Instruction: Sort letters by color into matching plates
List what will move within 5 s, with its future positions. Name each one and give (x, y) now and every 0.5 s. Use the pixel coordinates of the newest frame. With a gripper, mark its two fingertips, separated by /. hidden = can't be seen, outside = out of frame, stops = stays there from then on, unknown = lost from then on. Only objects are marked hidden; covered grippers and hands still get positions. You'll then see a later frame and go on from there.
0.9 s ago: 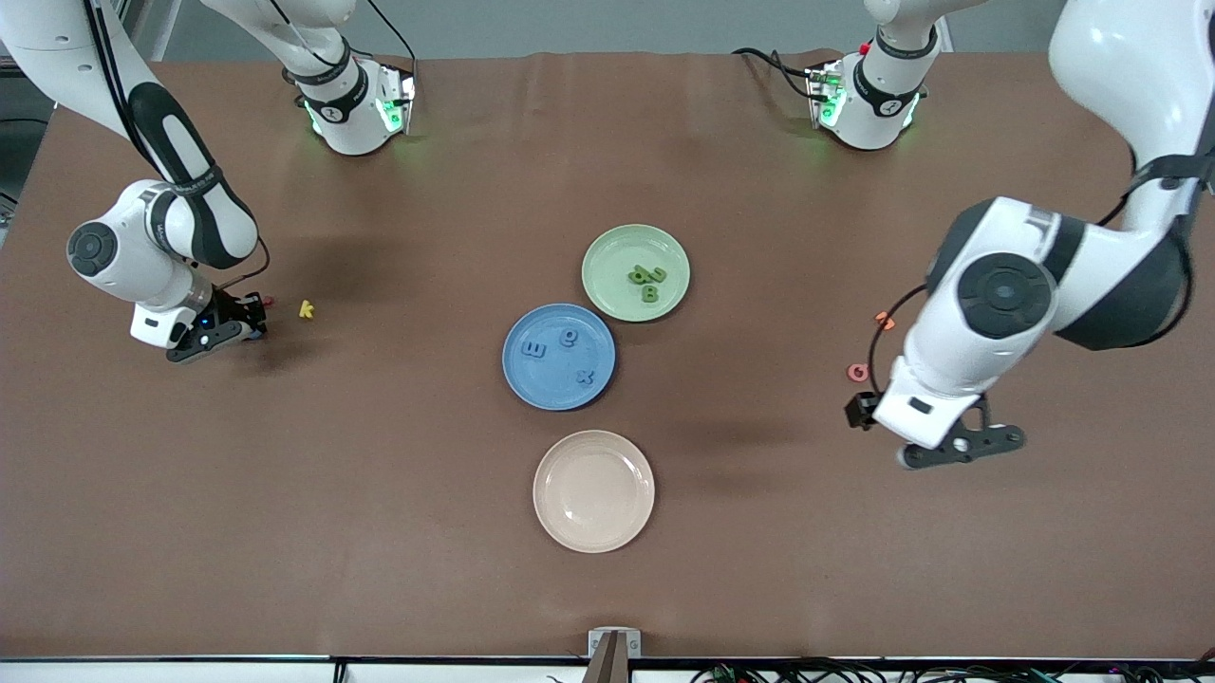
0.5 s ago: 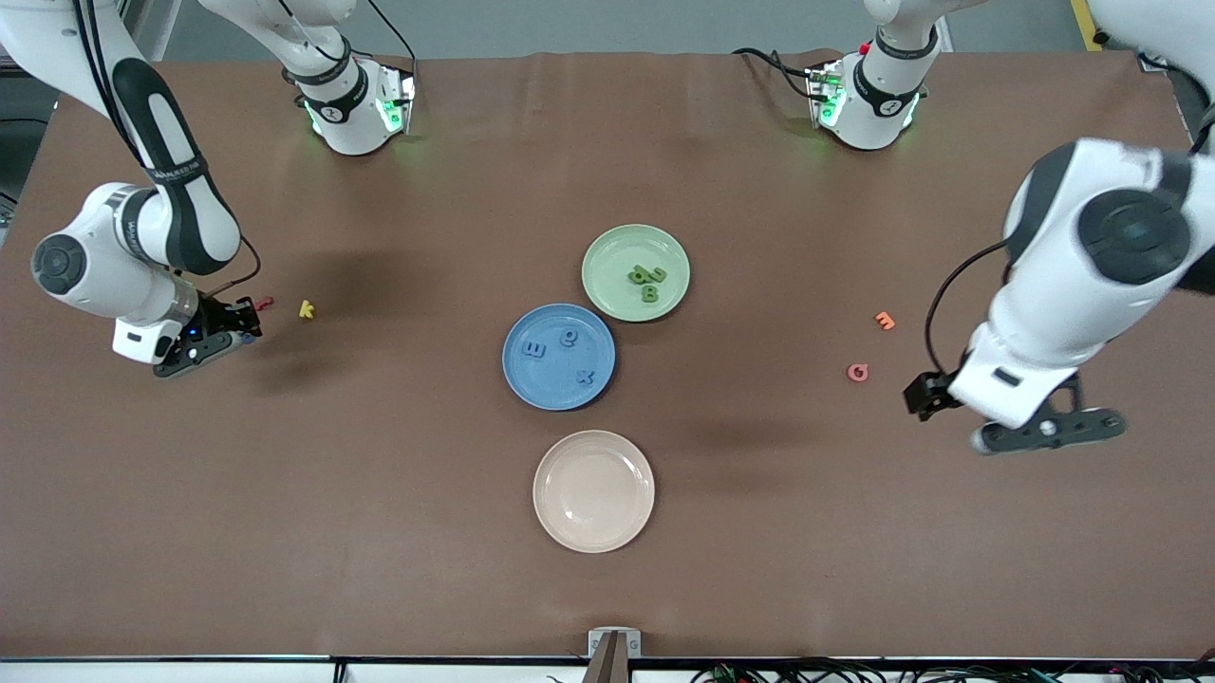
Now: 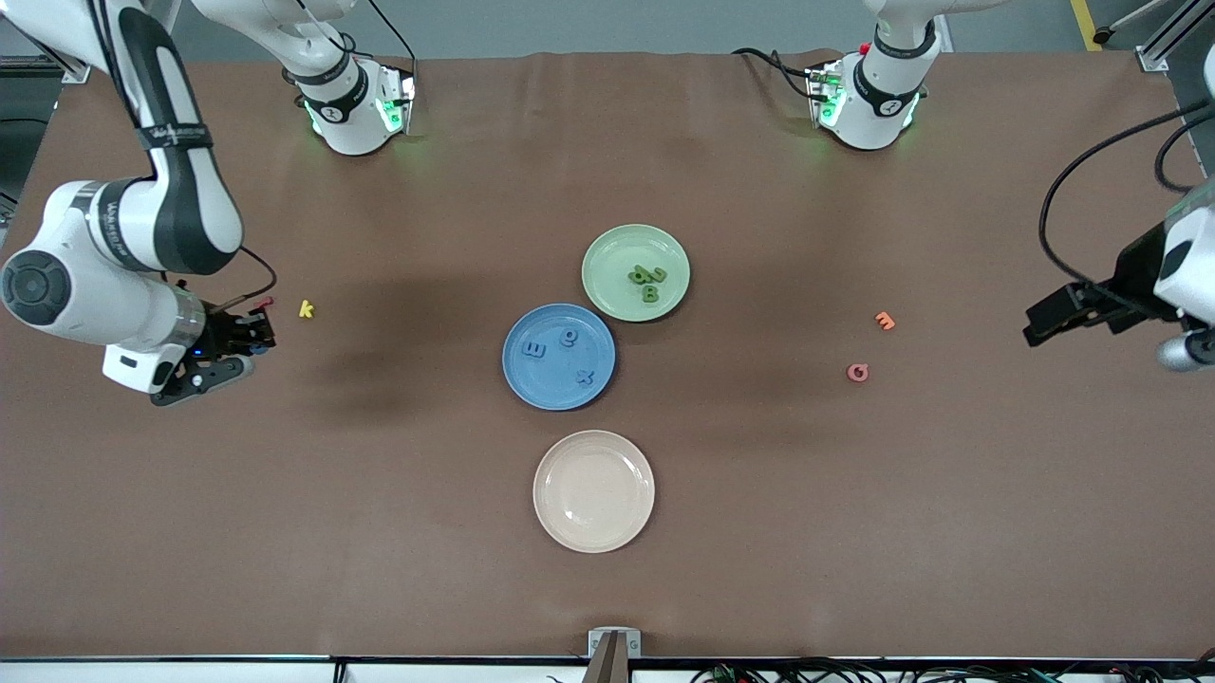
small blue letter: (256, 349) hidden hidden hidden hidden hidden (556, 379) stops
robot's left gripper: (1029, 341)/(1105, 329) (1071, 275)/(1154, 266) (1065, 242)/(1145, 235) (1015, 228)/(1097, 228) (1009, 221)/(1092, 222) (1018, 213)/(1103, 214) (1020, 209)/(1106, 209) stops
robot's right gripper: (252, 350)/(271, 341) (386, 333)/(407, 329) (487, 356)/(506, 356) (532, 373)/(550, 374) (539, 378)/(558, 379) (545, 378)/(569, 378) (515, 345)/(568, 345) (421, 273)/(483, 275) (195, 243)/(258, 245) (80, 238)/(150, 243) (43, 235)/(117, 240)

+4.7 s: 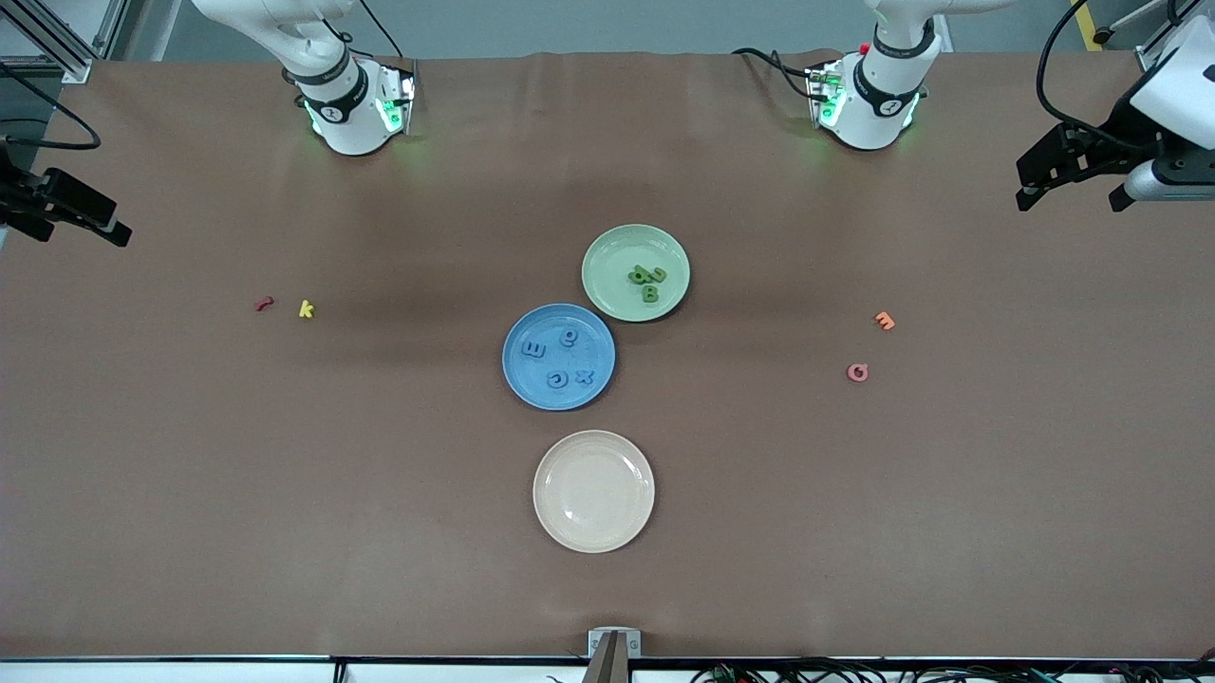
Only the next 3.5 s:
robot's left gripper: (1021, 206)/(1106, 207) (1030, 202)/(1116, 202) (1044, 203)/(1130, 200) (1045, 202)/(1131, 199) stops

